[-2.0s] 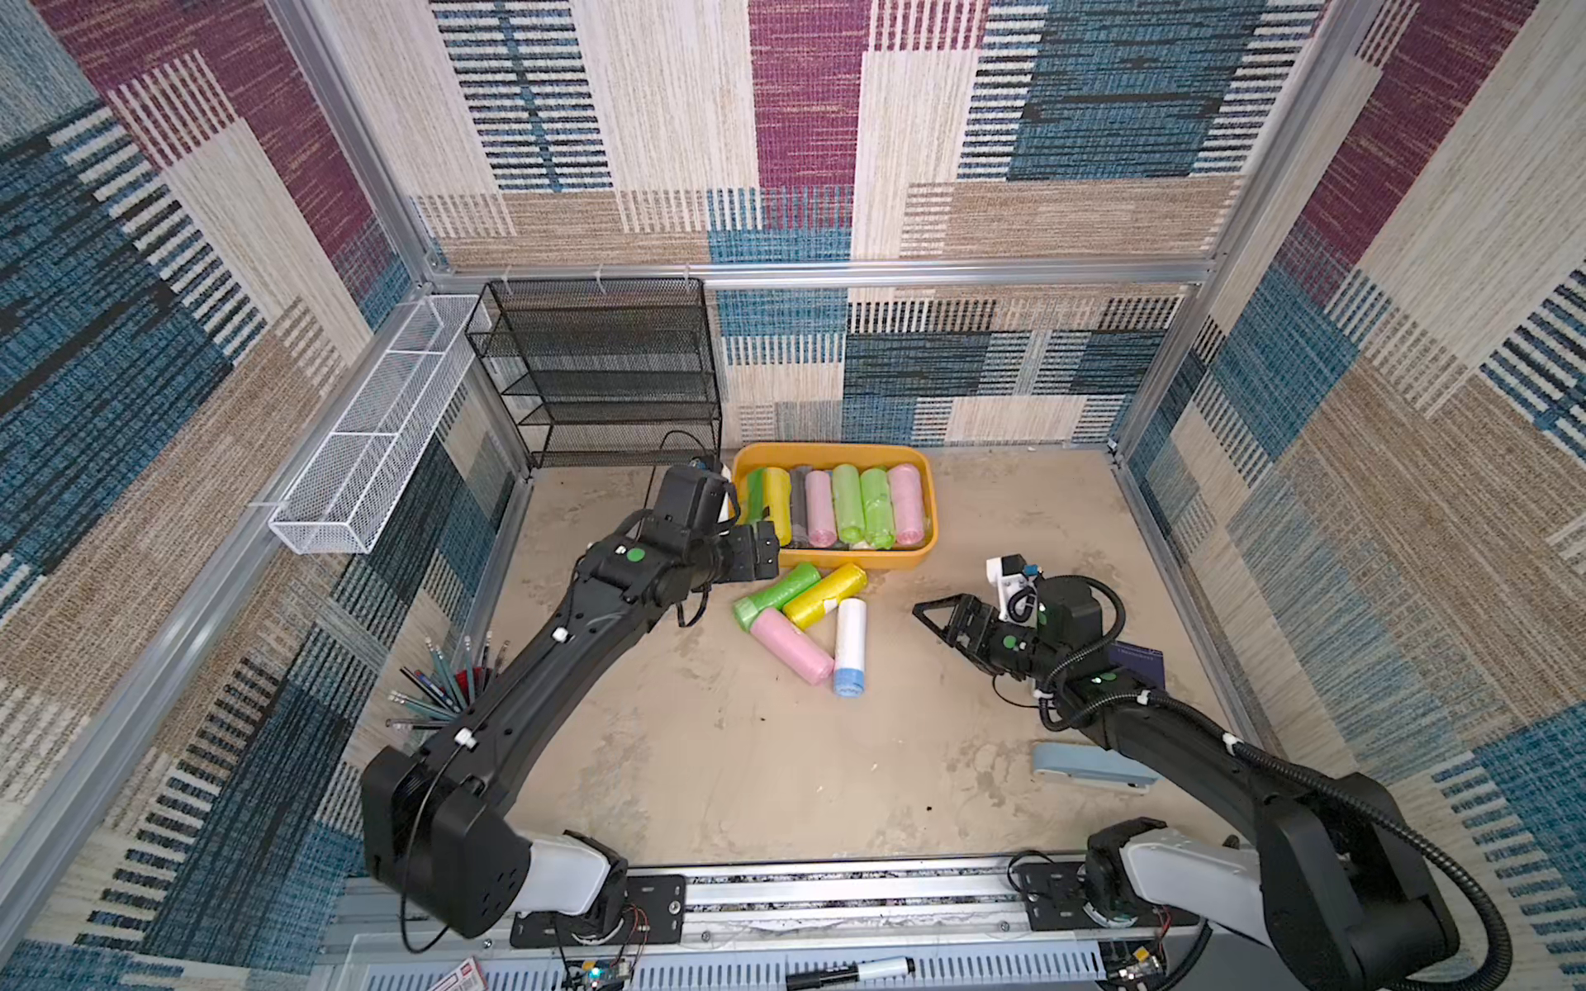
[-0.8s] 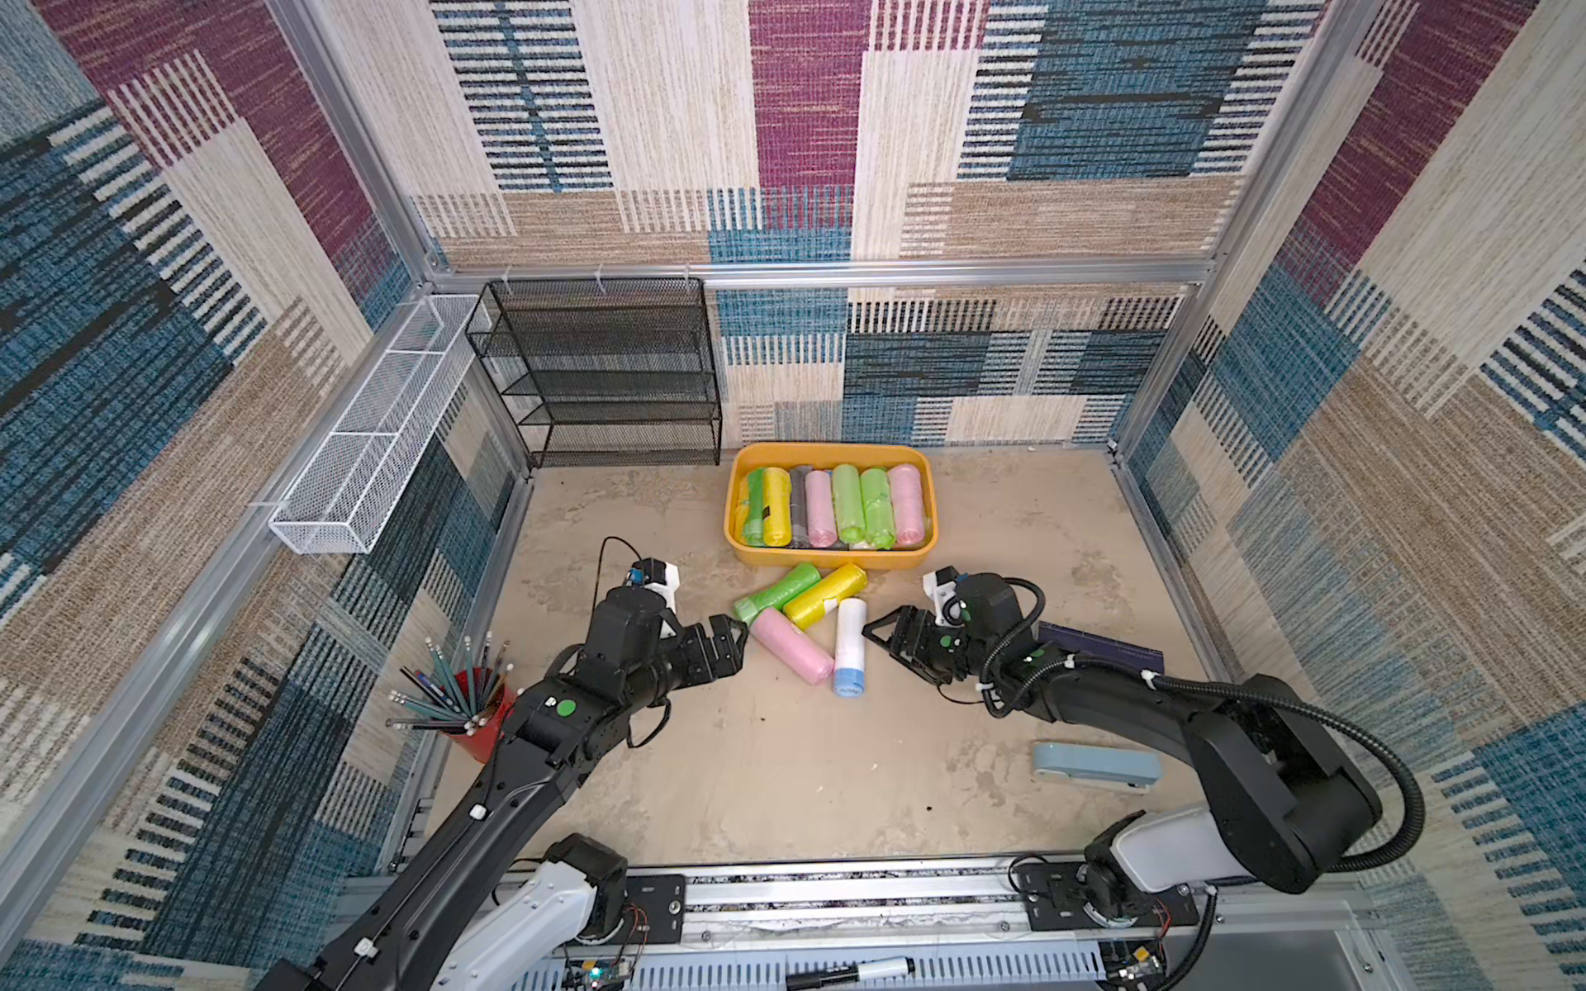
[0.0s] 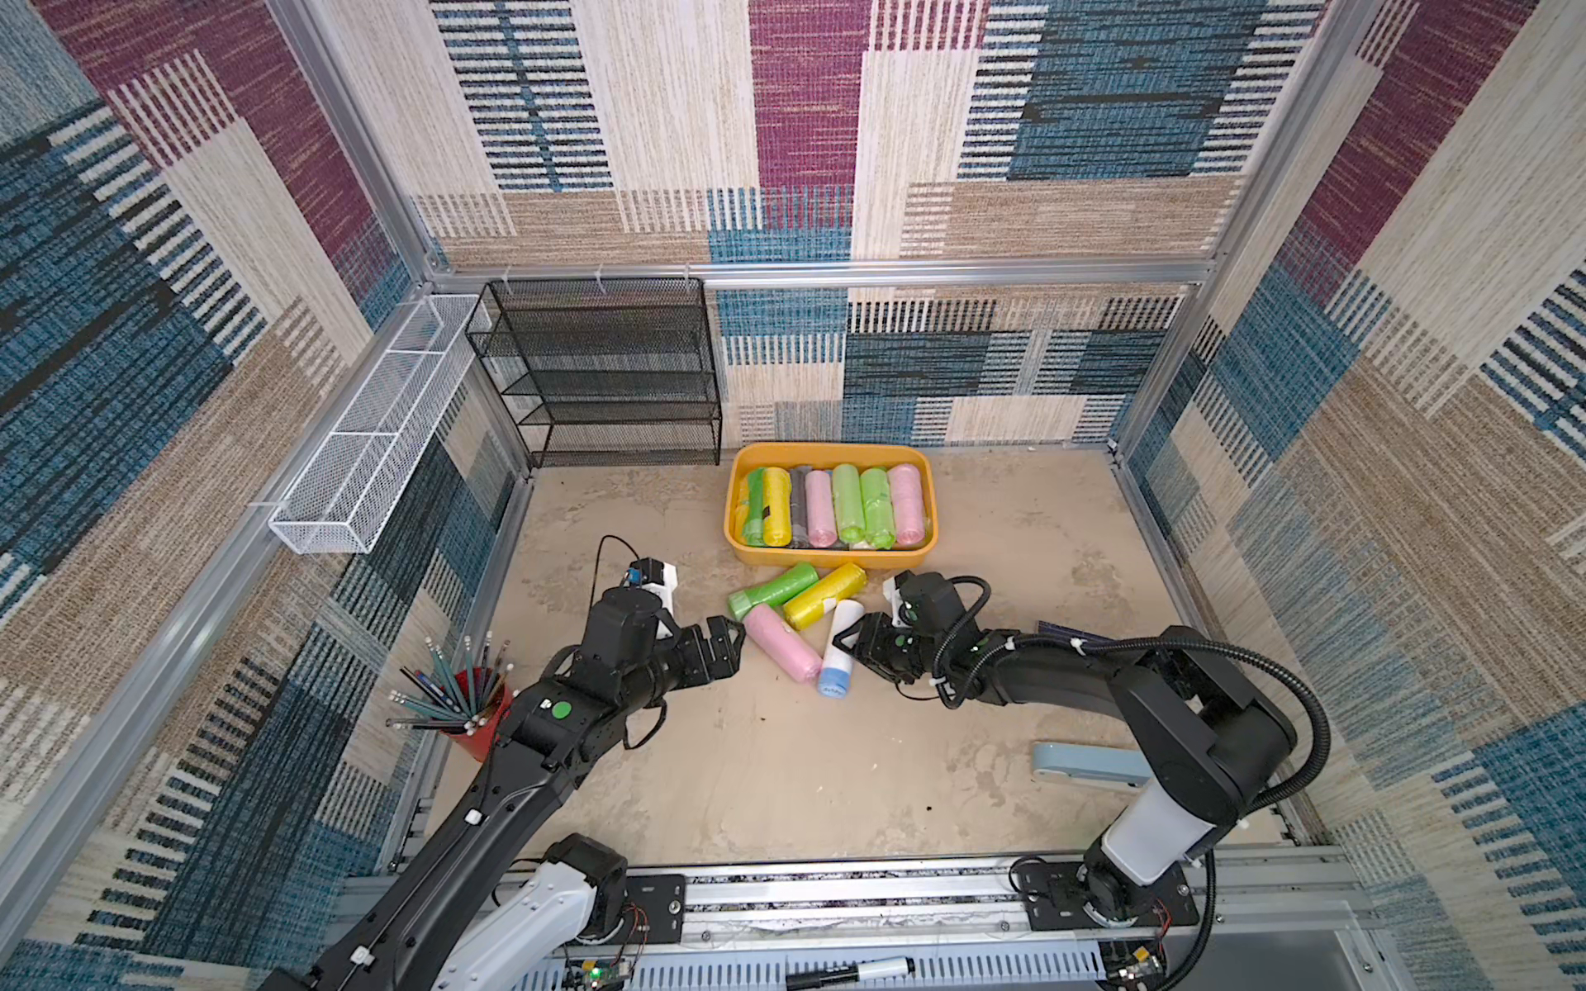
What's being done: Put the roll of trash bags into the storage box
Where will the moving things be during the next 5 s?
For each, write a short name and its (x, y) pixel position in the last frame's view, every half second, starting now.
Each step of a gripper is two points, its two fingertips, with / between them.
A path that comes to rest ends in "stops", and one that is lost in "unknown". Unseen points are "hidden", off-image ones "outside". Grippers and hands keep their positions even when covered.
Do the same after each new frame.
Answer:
white trash bag roll with blue end: (840, 649) (835, 649) (846, 646) (857, 644) (865, 652) (860, 639) (843, 613) (826, 586) (811, 556) (802, 509) (800, 494)
robot's right gripper: (834, 641)/(853, 654) (827, 636)/(850, 647) (825, 636)/(850, 644) (845, 638)/(873, 645) (854, 646)/(874, 651) (847, 632)/(866, 638) (836, 613)/(853, 620) (820, 598)/(835, 605) (796, 543)/(811, 550) (796, 495)/(810, 501) (788, 474)/(804, 479)

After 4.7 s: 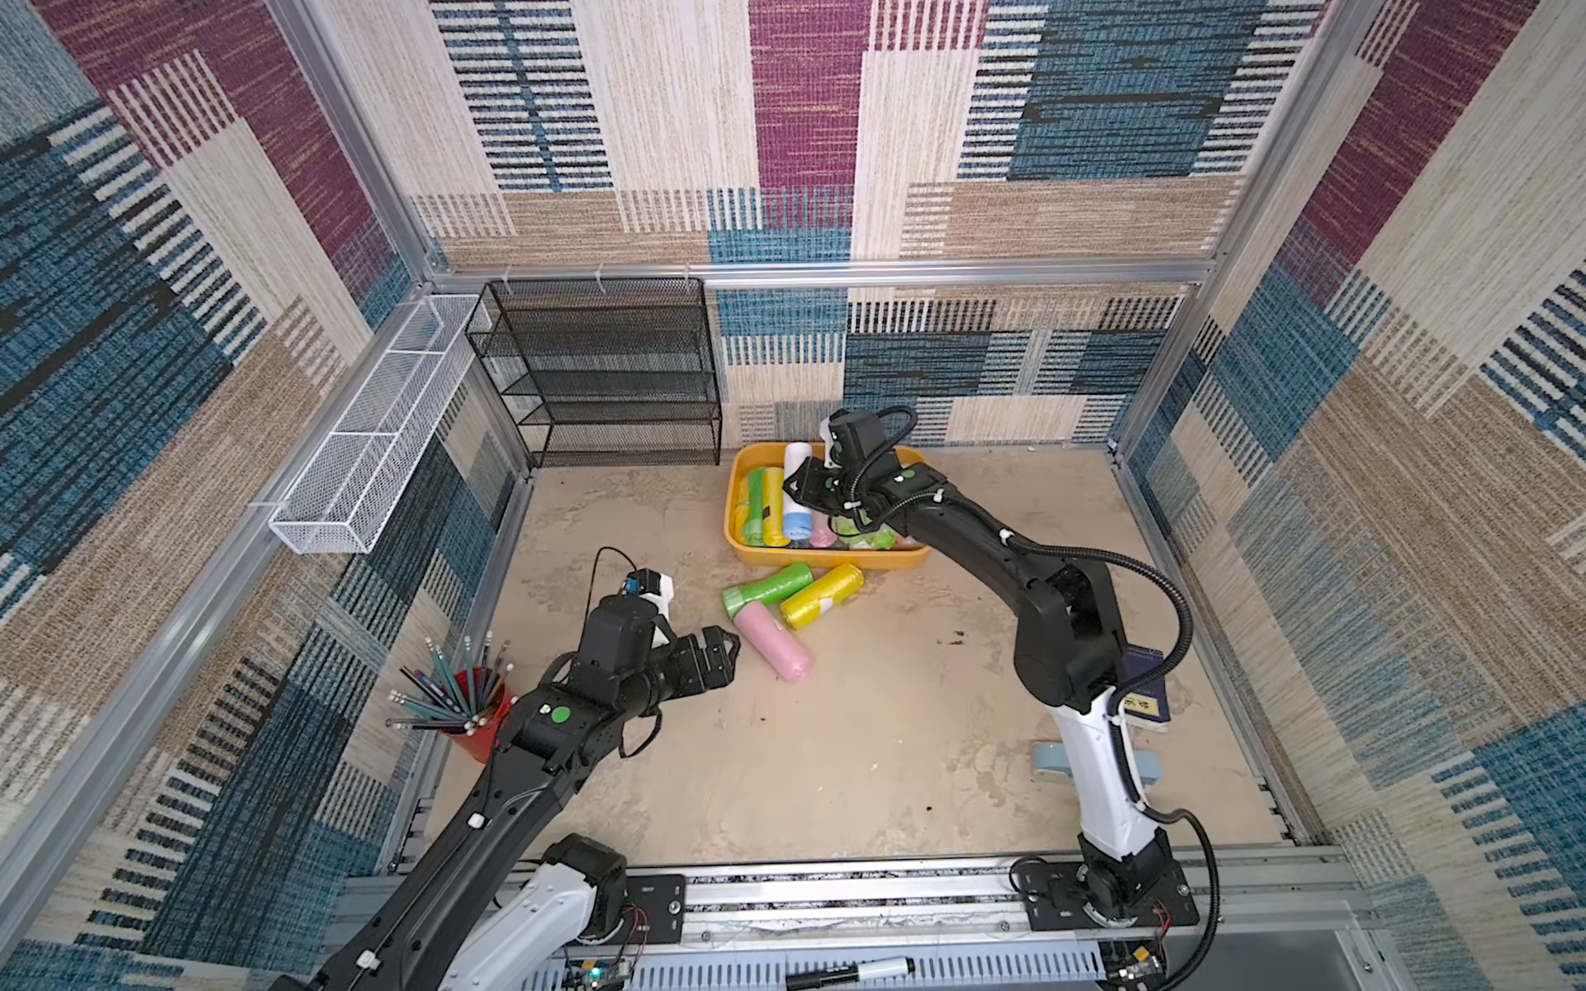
robot's left gripper: (677, 655)/(737, 641) (677, 655)/(737, 642) (678, 656)/(738, 643) (681, 654)/(739, 642) (673, 669)/(733, 658) (674, 677)/(733, 666) (673, 679)/(733, 668) (673, 683)/(733, 672) (680, 686)/(738, 675) stops
robot's right gripper: (788, 483)/(803, 488) (789, 483)/(807, 488) (779, 478)/(822, 488) (791, 505)/(849, 513) (838, 571)/(891, 583) (858, 613)/(905, 626) (831, 620)/(869, 629) (807, 628)/(837, 634) (785, 642)/(816, 646) (775, 647)/(810, 649) (771, 644)/(808, 644)

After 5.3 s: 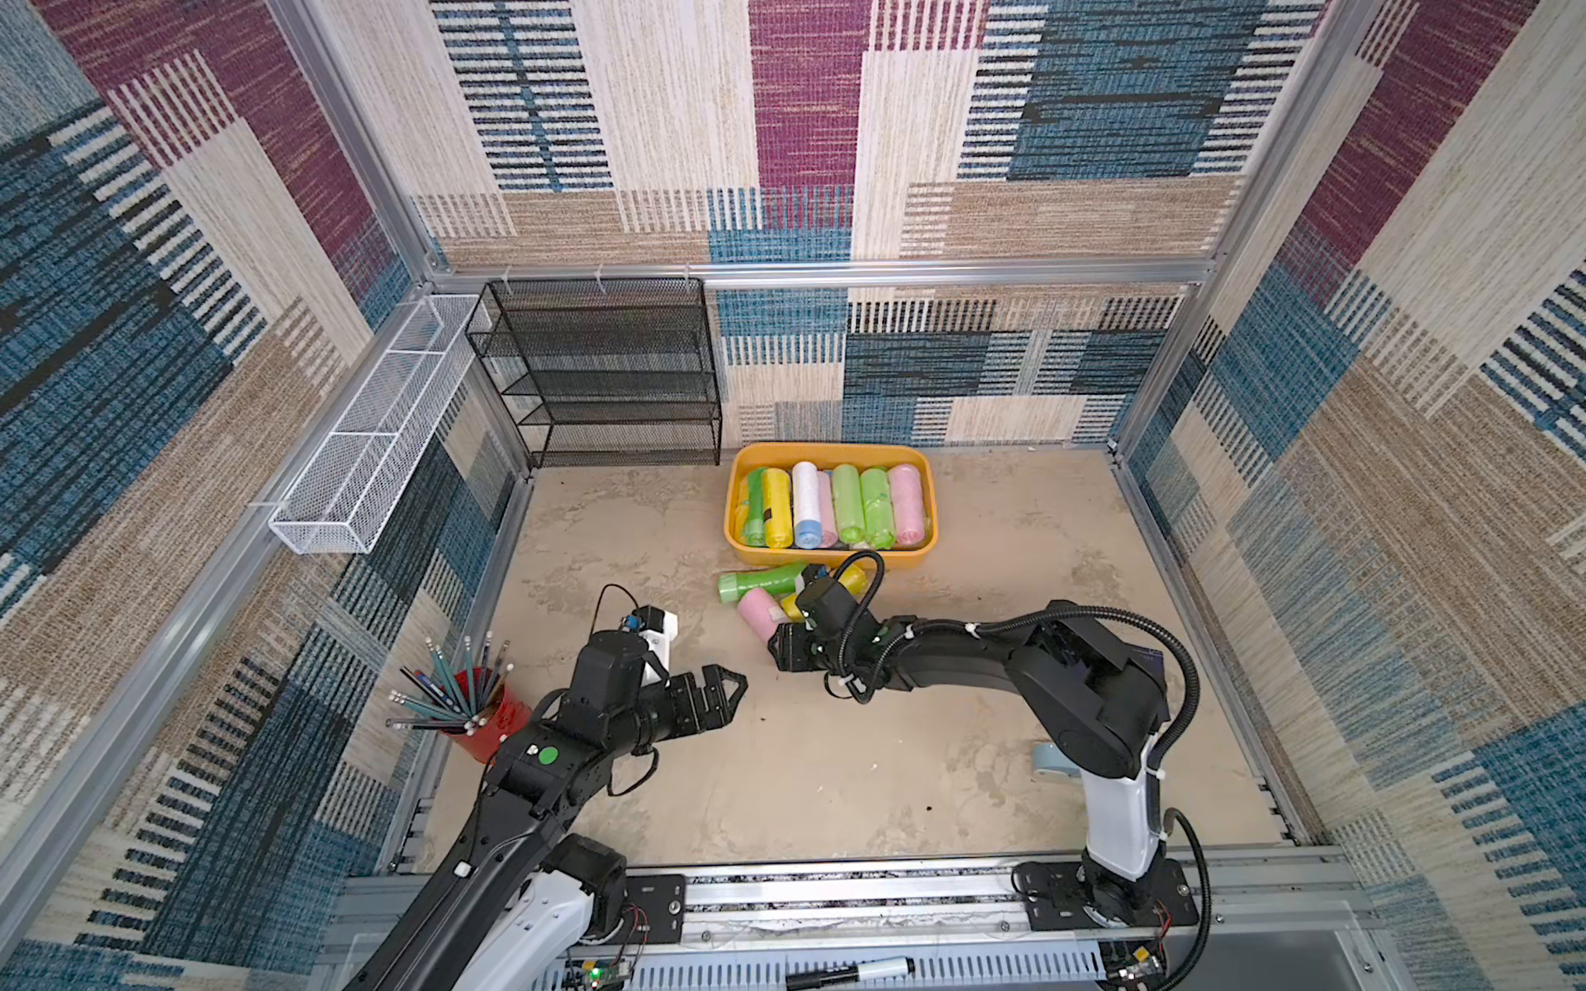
pink trash bag roll: (773, 627) (786, 632) (793, 632) (805, 629) (815, 622) (820, 614) (835, 602) (870, 577) (877, 545) (842, 505) (838, 503)
robot's left gripper: (690, 695)/(744, 682) (687, 697)/(743, 683) (686, 700)/(741, 687) (688, 701)/(742, 687) (697, 699)/(750, 683) (726, 684)/(776, 669) (749, 673)/(801, 660) (764, 665)/(817, 654) stops
robot's right gripper: (772, 644)/(805, 643) (781, 653)/(806, 652) (790, 657)/(813, 656) (804, 659)/(826, 659) (814, 653)/(835, 654) (820, 646)/(840, 648) (831, 633)/(851, 635) (861, 605)/(881, 609) (869, 569)/(888, 574) (840, 525)/(858, 530) (832, 519)/(850, 526)

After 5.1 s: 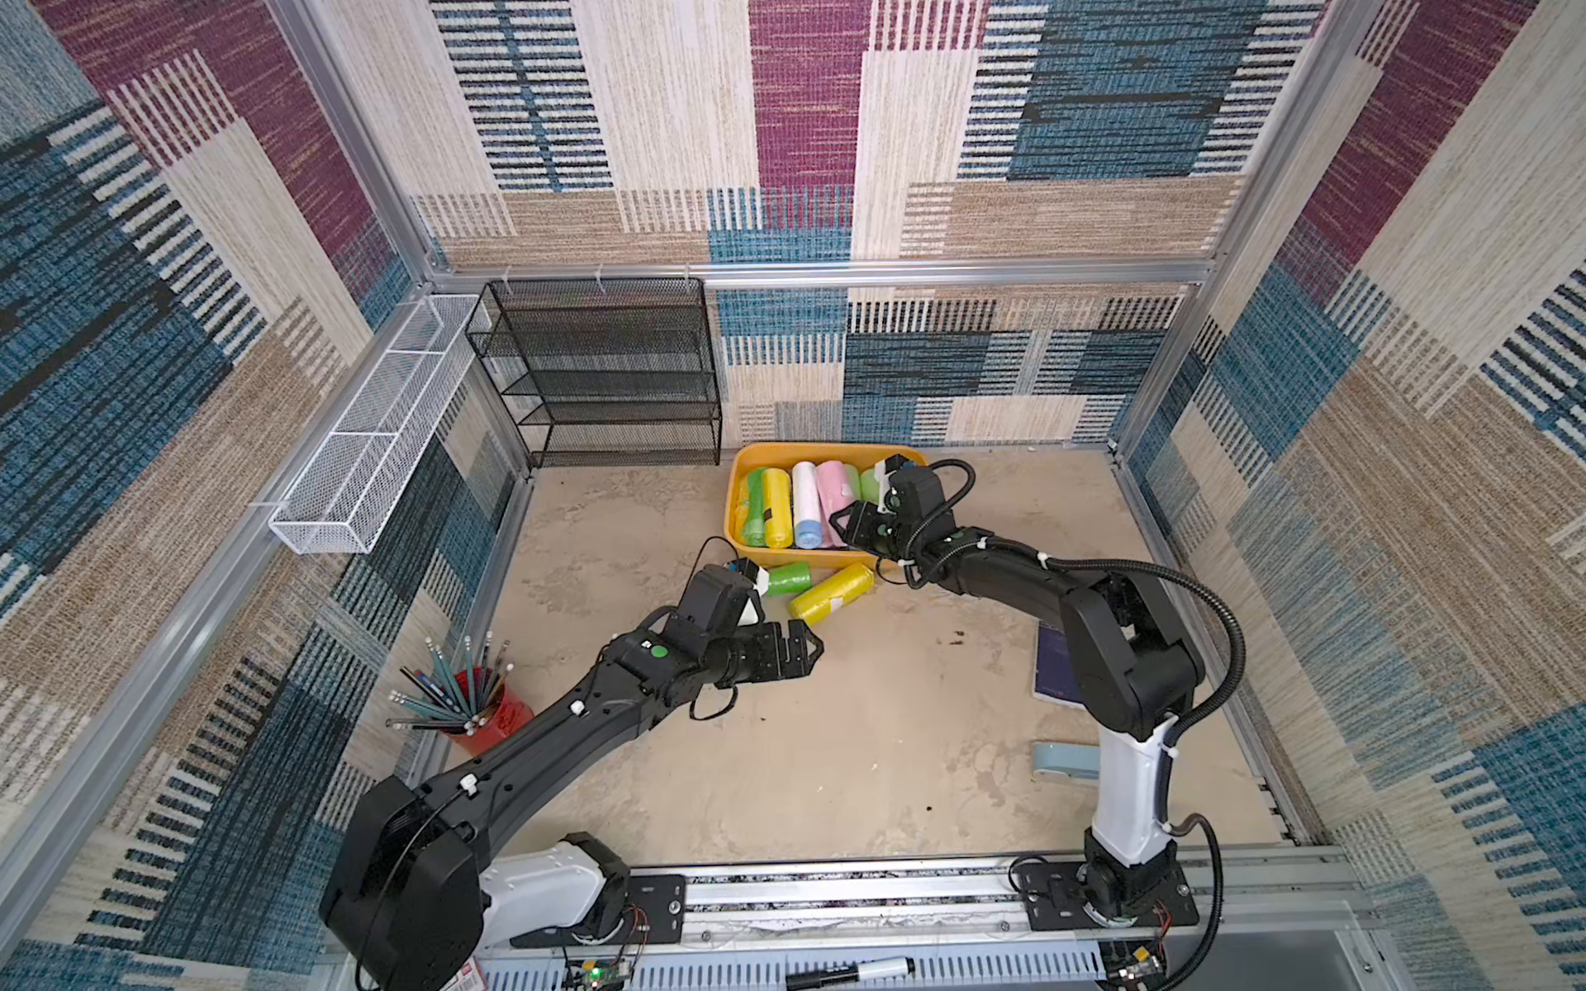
robot's left gripper: (766, 656)/(822, 648) (764, 657)/(822, 650) (757, 653)/(815, 648) (739, 665)/(799, 659) (748, 667)/(810, 663) (775, 612)/(832, 620) (795, 581)/(848, 597) (815, 586)/(864, 608) (821, 583)/(861, 606) (837, 600)/(856, 612) (829, 619)/(850, 627)
robot's right gripper: (833, 517)/(850, 524) (820, 504)/(850, 518) (834, 512)/(873, 530) (875, 553)/(910, 570) (917, 611)/(946, 627) (939, 633)/(962, 650) (945, 629)/(969, 648) (941, 624)/(968, 642) (966, 623)/(993, 640) (970, 627)/(997, 648) (955, 659)/(982, 681)

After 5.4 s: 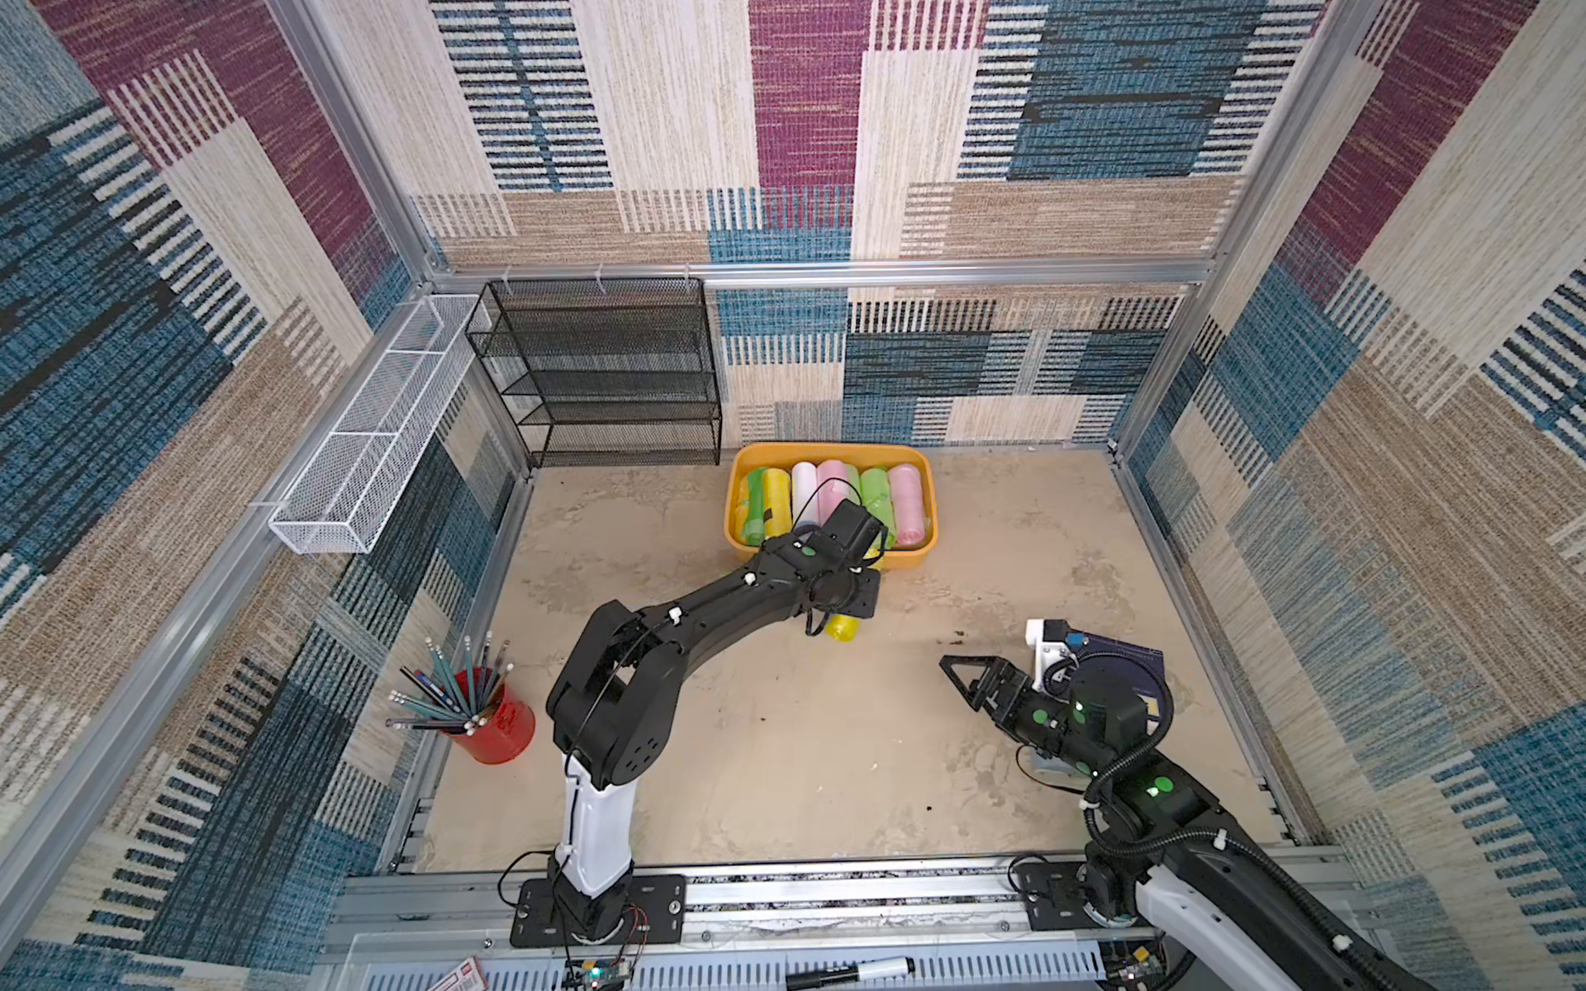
yellow trash bag roll: (845, 600) (864, 563) (874, 526) (869, 498) stops
robot's left gripper: (846, 594)/(870, 598) (853, 562)/(878, 562) (870, 514)/(894, 512) (869, 491)/(891, 486) (861, 489)/(885, 482) (855, 481)/(905, 467) (854, 468)/(906, 453) (800, 487)/(860, 477) (705, 553)/(771, 546) (658, 596)/(728, 587) (631, 613)/(702, 603)
robot's right gripper: (942, 663)/(969, 686) (926, 647)/(957, 666) (930, 641)/(965, 657) (937, 626)/(978, 644) (935, 629)/(977, 651) (935, 630)/(977, 652) (936, 633)/(977, 653) (921, 612)/(967, 623) (878, 640)/(923, 648) (808, 600)/(858, 596) (779, 602)/(826, 571)

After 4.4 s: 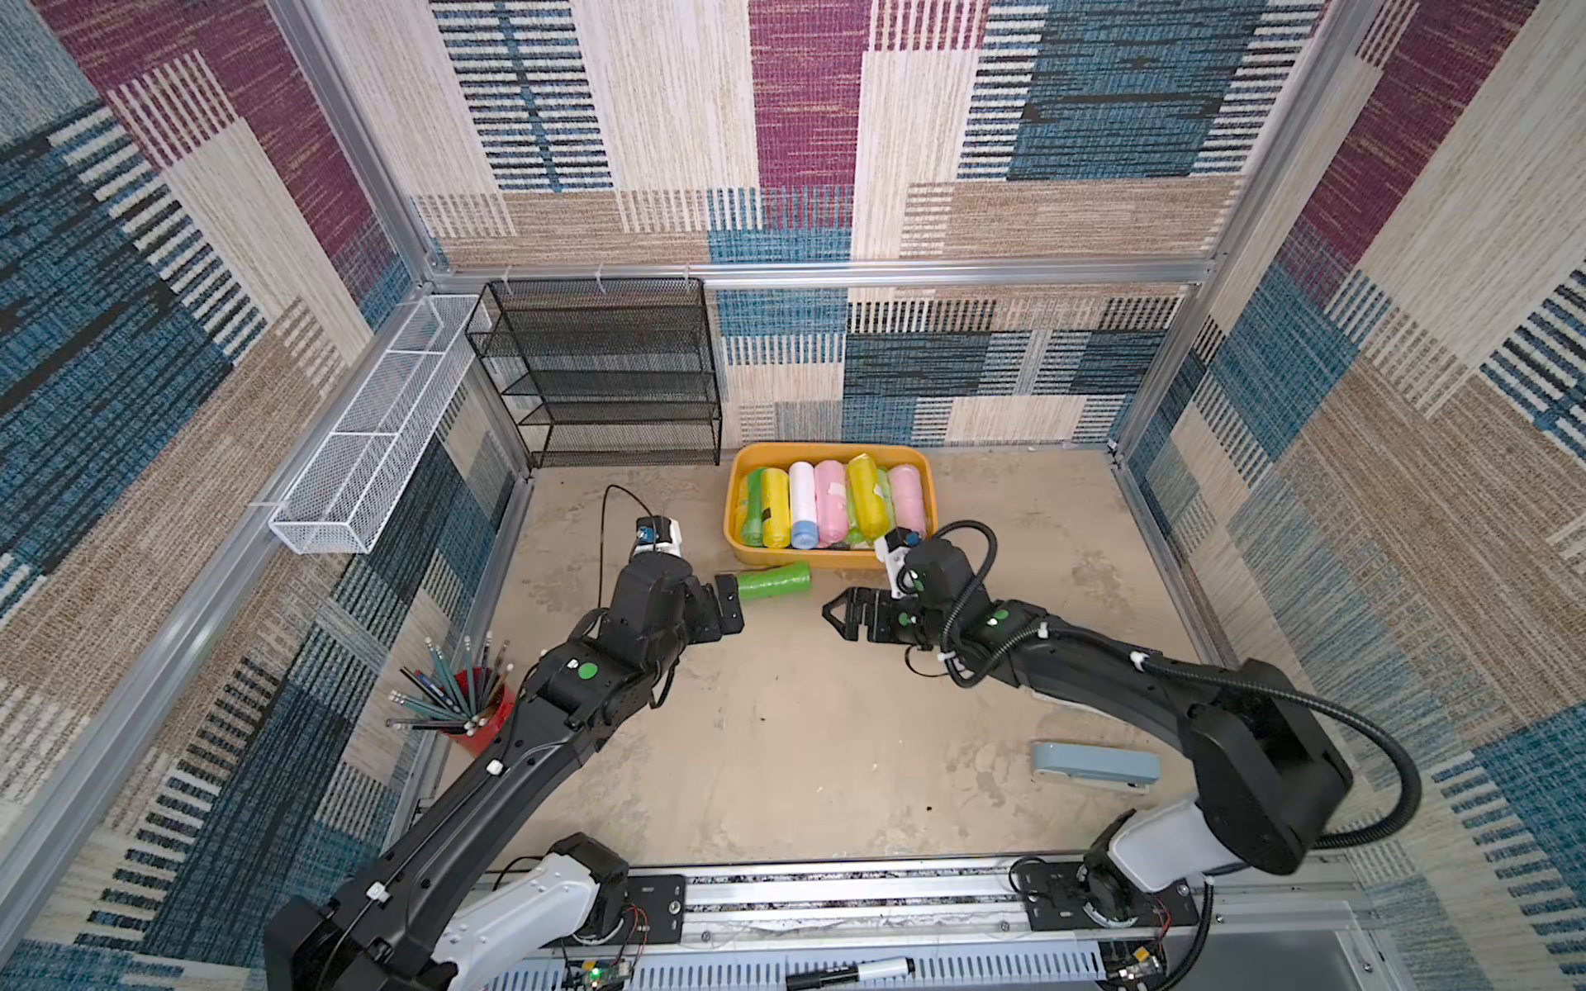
robot's left gripper: (666, 590)/(735, 581) (633, 611)/(704, 600) stops
robot's right gripper: (824, 611)/(873, 615) (785, 599)/(832, 572) (757, 620)/(796, 576) (753, 618)/(786, 568) (757, 615)/(785, 563) (748, 610)/(772, 560) (736, 624)/(754, 578) (741, 609)/(760, 566) (742, 607)/(758, 573) (748, 610)/(762, 591) (738, 598)/(750, 587)

